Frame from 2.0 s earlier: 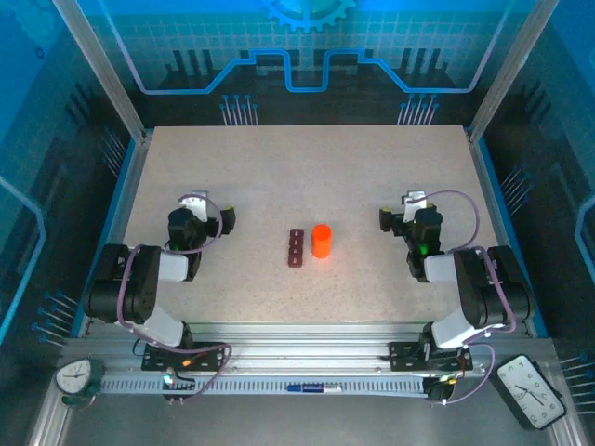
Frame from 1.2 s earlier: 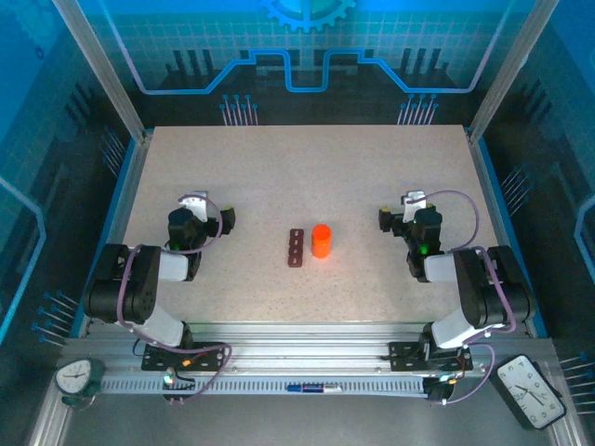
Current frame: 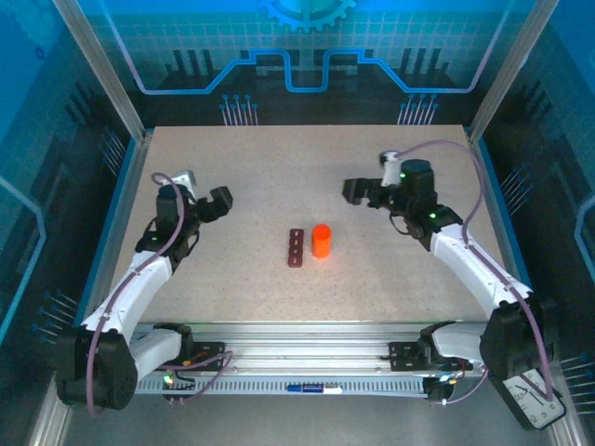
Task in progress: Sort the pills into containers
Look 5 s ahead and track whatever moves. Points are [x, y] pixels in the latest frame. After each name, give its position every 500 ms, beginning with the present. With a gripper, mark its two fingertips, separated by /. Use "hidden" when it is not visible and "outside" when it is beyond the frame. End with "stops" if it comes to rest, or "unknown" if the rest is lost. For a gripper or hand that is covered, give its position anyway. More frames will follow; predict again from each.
orange pill bottle: [321, 241] [321, 241] hidden hidden hidden [349, 225] stops
robot's left gripper: [195, 202]/[224, 192] [218, 218]/[247, 210] [220, 218]/[248, 210] [220, 218]/[249, 209] [223, 215]/[252, 207] [220, 219]/[248, 210] [215, 221]/[243, 209] [217, 222]/[245, 210] [219, 223]/[247, 211] [223, 225]/[249, 211] [218, 221]/[245, 207]
robot's right gripper: [347, 183]/[374, 183] [311, 231]/[340, 216] [312, 243]/[340, 227] [317, 238]/[346, 224] [340, 232]/[371, 222] [324, 227]/[356, 216] [289, 260]/[318, 244] [289, 261]/[318, 247] [293, 260]/[322, 247] [294, 252]/[322, 240] [292, 261]/[319, 252]

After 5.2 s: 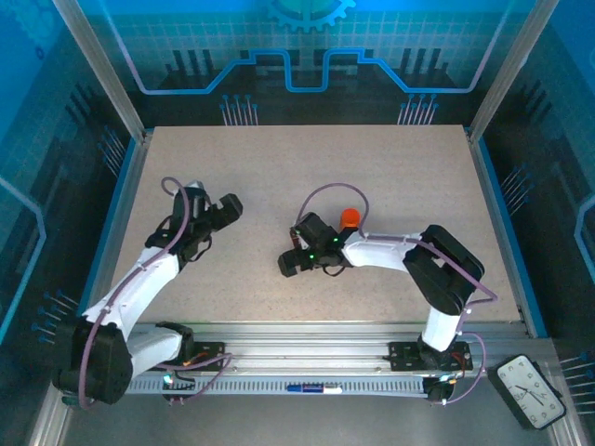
dark red pill organizer: [299, 246] [294, 245] [289, 244] [284, 242] [280, 251] [275, 258] [275, 258] [276, 257] [278, 246] [283, 227] [284, 223]
robot's left gripper: [207, 219]/[234, 204] [190, 215]/[215, 196] [193, 215]/[216, 196] [198, 217]/[221, 198] [199, 217]/[221, 199] [201, 218]/[223, 200] [203, 221]/[225, 203] [205, 221]/[226, 202] [215, 225]/[234, 206] [257, 221]/[273, 206] [263, 215]/[277, 201]
robot's right gripper: [286, 266]/[313, 256] [251, 260]/[277, 249] [263, 213]/[289, 205] [268, 231]/[291, 224] [274, 247]/[295, 241] [275, 267]/[296, 257] [277, 271]/[295, 251] [280, 269]/[291, 255] [282, 263]/[289, 256] [284, 235]/[293, 231] [283, 236]/[293, 232]

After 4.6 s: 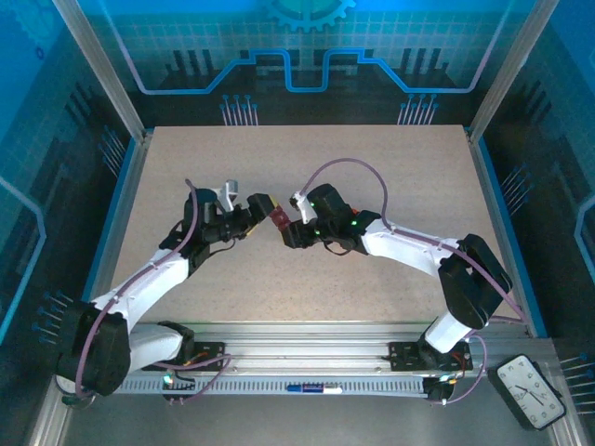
dark red pill organizer: [284, 223] [284, 223] [284, 224] [284, 227] [289, 240] [292, 248] stops
robot's left gripper: [260, 219]/[275, 205] [264, 215]/[278, 201] [269, 213]/[283, 198] [273, 213]/[288, 199] [267, 204]/[284, 190] [239, 223]/[263, 209] [239, 229]/[263, 216] [232, 246]/[261, 236] [237, 249]/[267, 244] [263, 240]/[289, 229] [272, 247]/[298, 234]
robot's right gripper: [284, 236]/[293, 232] [283, 236]/[292, 232] [284, 239]/[293, 235] [284, 240]/[293, 237] [288, 249]/[297, 245] [295, 261]/[305, 254] [290, 265]/[307, 250] [298, 251]/[318, 243] stops

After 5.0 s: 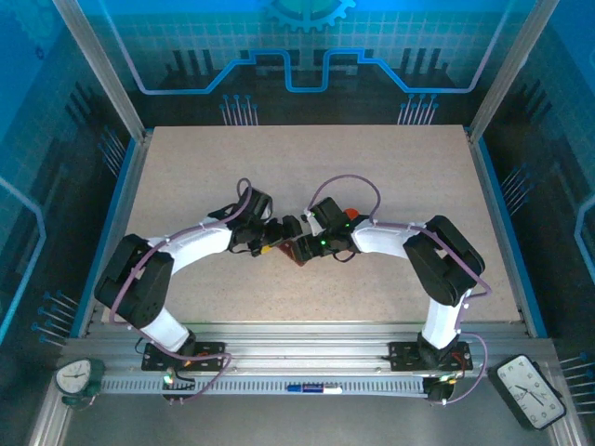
robot's left gripper: [272, 247]/[298, 234] [276, 241]/[301, 227] [277, 237]/[301, 223] [269, 222]/[293, 206] [268, 226]/[292, 211] [270, 234]/[293, 218] [270, 239]/[293, 223] [276, 238]/[299, 223] [277, 237]/[301, 221] [279, 235]/[303, 219] [282, 233]/[306, 216]

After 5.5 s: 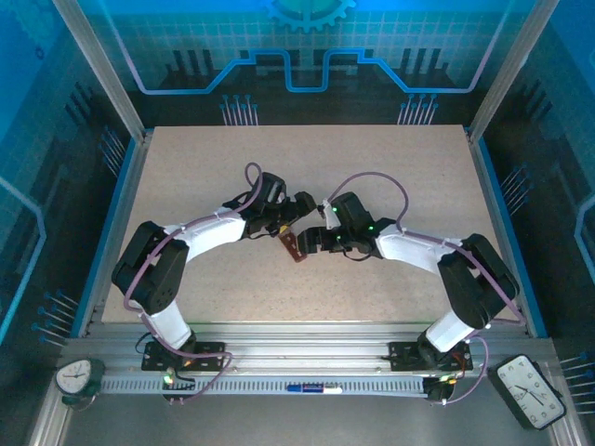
robot's left gripper: [288, 224]/[311, 208] [293, 218]/[315, 202] [295, 213]/[318, 198] [265, 225]/[288, 207] [273, 231]/[295, 214] [281, 224]/[303, 207] [290, 220]/[311, 202] [298, 218]/[319, 201] [300, 218]/[321, 201] [301, 208]/[323, 191] [240, 191]/[258, 169]
robot's right gripper: [300, 244]/[321, 242] [312, 233]/[334, 233] [317, 238]/[339, 238] [305, 248]/[327, 245] [302, 249]/[325, 245] [302, 249]/[323, 245] [302, 249]/[323, 246] [302, 249]/[323, 246] [302, 248]/[324, 246] [301, 240]/[323, 236] [276, 260]/[298, 252]

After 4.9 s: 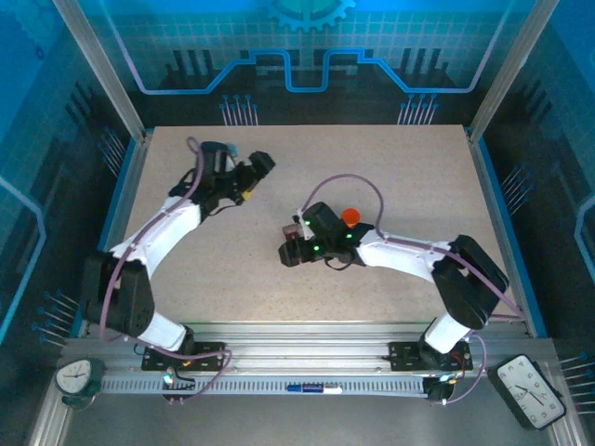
orange pill bottle: [349, 225] [349, 225] [349, 225] [349, 225] [349, 225] [349, 225] [348, 225] [338, 206] [328, 182] [324, 181] [320, 185]
robot's left gripper: [255, 188]/[273, 167] [231, 211]/[250, 190] [230, 215]/[249, 194] [232, 216]/[252, 196] [232, 211]/[253, 195] [231, 211]/[254, 197] [234, 210]/[255, 196] [245, 209]/[267, 198] [271, 184]/[295, 193] [296, 184]/[315, 206] [304, 183]/[317, 200]
robot's right gripper: [284, 255]/[306, 248] [269, 268]/[291, 260] [275, 264]/[297, 256] [288, 243]/[312, 235] [326, 202]/[359, 196] [335, 216]/[361, 210] [338, 225]/[356, 220] [335, 222]/[350, 219] [327, 172]/[341, 170] [323, 177]/[335, 177] [318, 179]/[328, 180]

